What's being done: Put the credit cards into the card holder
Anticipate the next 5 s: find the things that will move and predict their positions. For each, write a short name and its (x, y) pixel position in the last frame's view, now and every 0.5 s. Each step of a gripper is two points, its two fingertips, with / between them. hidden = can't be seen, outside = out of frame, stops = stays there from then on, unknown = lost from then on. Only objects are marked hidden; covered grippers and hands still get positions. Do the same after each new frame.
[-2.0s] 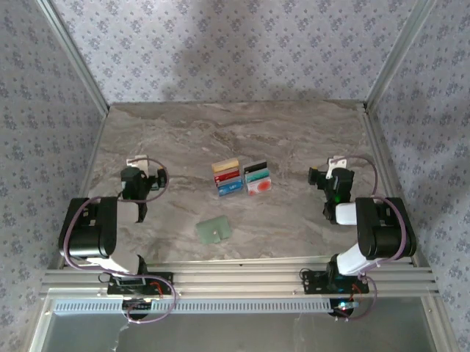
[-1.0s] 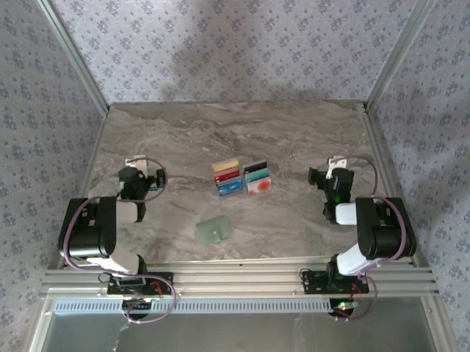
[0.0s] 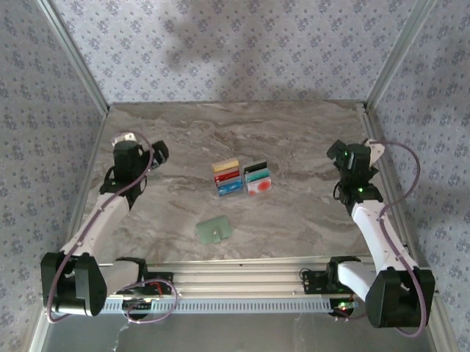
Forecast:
green card holder wallet: (214, 230) (214, 230) (214, 230) (214, 230) (214, 230) (214, 230) (214, 230) (214, 230) (214, 232) (222, 226) (233, 222)
clear rack of credit cards: (242, 177) (242, 177) (242, 177) (242, 177) (241, 176) (240, 172) (238, 168) stops
robot's left gripper: (136, 155)/(160, 145) (188, 192)/(202, 191) (193, 208)/(202, 208) (195, 211)/(204, 211) (195, 211)/(205, 211) (194, 212)/(206, 212) (194, 214)/(208, 214) (197, 217)/(209, 218) (199, 220)/(209, 221) (208, 224)/(217, 225) (222, 220)/(231, 221)
robot's right gripper: (340, 145)/(362, 163) (298, 178)/(310, 182) (259, 206)/(264, 205) (244, 204)/(247, 204) (245, 200)/(247, 200) (242, 192)/(245, 192) (237, 188)/(241, 187) (235, 232)/(239, 229) (226, 242)/(229, 240) (233, 219)/(236, 218) (255, 207)/(261, 206)

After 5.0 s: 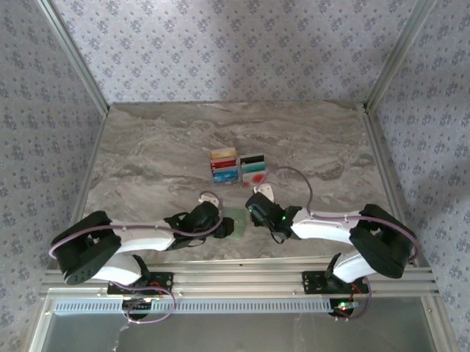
green card holder wallet: (234, 222) (234, 223) (234, 223) (234, 223) (233, 221) (233, 221) (236, 220) (243, 218) stops
robot's left gripper: (221, 223)/(232, 223) (210, 215)/(220, 215) (220, 207)/(228, 207) (223, 209)/(228, 209) (223, 209)/(228, 209) (223, 209)/(227, 209) (225, 209)/(229, 209) (229, 208)/(232, 208) stops
robot's right gripper: (255, 209)/(262, 208) (246, 222)/(256, 219) (239, 222)/(250, 217) (235, 221)/(245, 217) (232, 221)/(242, 217) (237, 217)/(239, 216) (242, 215)/(243, 215) (247, 215)/(250, 213) (246, 215)/(256, 211) (243, 213)/(252, 209) (245, 213)/(250, 211)

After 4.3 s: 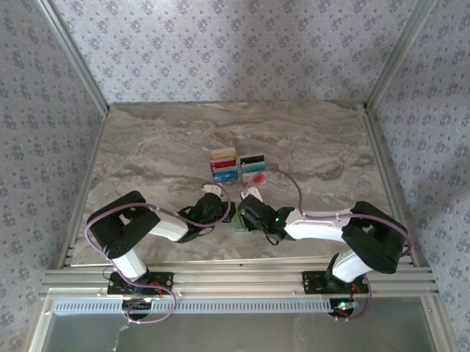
green card holder wallet: (244, 218) (245, 217) (246, 217) (248, 216) (255, 218) stops
robot's left gripper: (230, 208)/(233, 208) (231, 208)/(233, 207) (232, 207)/(234, 207) (235, 206)/(237, 206) (240, 208)/(240, 208) stops
robot's right gripper: (244, 215)/(255, 211) (243, 215)/(252, 211) (248, 211)/(248, 211) (252, 209)/(253, 208) (259, 209)/(259, 209) (269, 209)/(270, 209) (271, 209)/(282, 208) (256, 207)/(269, 207) (255, 211)/(267, 211) (256, 211)/(265, 211) (251, 212)/(261, 212)

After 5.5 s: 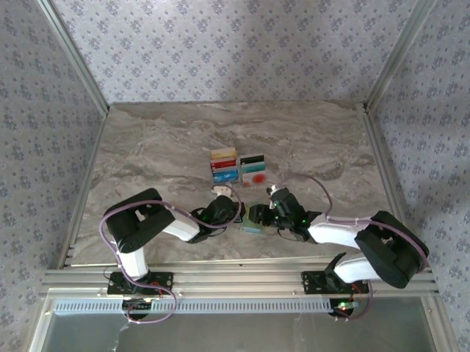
green card holder wallet: (253, 219) (253, 219) (254, 219) (256, 217) (266, 215) (260, 214) (254, 214) (250, 215) stops
robot's left gripper: (241, 208)/(241, 208) (241, 207)/(241, 207) (241, 207)/(241, 207) (241, 207)/(242, 207) (240, 211)/(244, 211) (224, 215)/(229, 215) (206, 220)/(213, 219) (209, 211)/(218, 210) (230, 211)/(231, 211) stops
robot's right gripper: (250, 213)/(259, 214) (251, 215)/(261, 217) (249, 216)/(259, 218) (258, 217)/(264, 218) (266, 212)/(267, 212) (244, 214)/(247, 212) (236, 222)/(250, 217) (227, 223)/(244, 216) (230, 222)/(245, 217) (246, 210)/(256, 207) (254, 208)/(264, 205)

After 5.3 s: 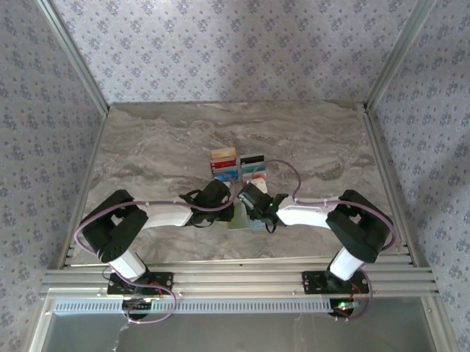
green card holder wallet: (250, 215) (251, 214) (257, 210) (258, 209) (258, 209) (256, 209) (252, 210) (244, 211) stops
robot's left gripper: (230, 211)/(231, 212) (232, 211)/(233, 211) (237, 208)/(238, 208) (237, 208)/(238, 208) (237, 208)/(238, 208) (237, 207)/(238, 207) (222, 210)/(226, 210) (213, 209)/(220, 208) (205, 202)/(212, 200) (213, 191)/(215, 191) (215, 192)/(216, 192)
robot's right gripper: (255, 206)/(261, 204) (253, 205)/(255, 204) (242, 214)/(251, 211) (256, 210)/(271, 208) (260, 214)/(277, 213) (245, 214)/(259, 211) (235, 217)/(250, 214) (223, 220)/(238, 217) (229, 211)/(245, 208) (264, 173)/(274, 175) (266, 148)/(270, 150)

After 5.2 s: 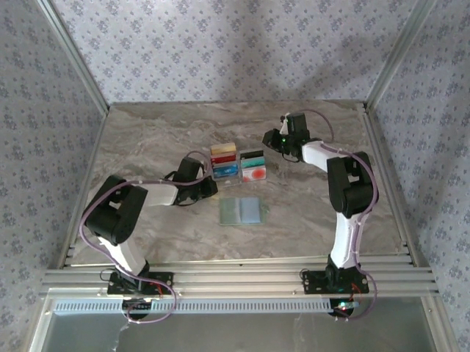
clear rack of credit cards: (238, 164) (239, 163) (241, 164) (245, 165) (253, 163) (261, 160) (266, 160) (270, 160) stops
robot's left gripper: (215, 189)/(216, 189) (216, 188)/(217, 187) (217, 186)/(218, 186) (220, 184)/(222, 184) (231, 175)/(233, 175) (246, 165)/(249, 164) (250, 158)/(253, 158) (227, 180)/(234, 179) (216, 202)/(227, 202) (213, 203)/(224, 203) (213, 205)/(224, 205)
robot's right gripper: (264, 140)/(267, 141) (259, 137)/(261, 138) (267, 144)/(269, 145) (272, 151)/(274, 152) (283, 155)/(285, 158) (292, 161)/(296, 165) (298, 161)/(305, 166) (289, 142)/(301, 149) (277, 143)/(290, 148) (274, 144)/(287, 148) (274, 142)/(285, 145)

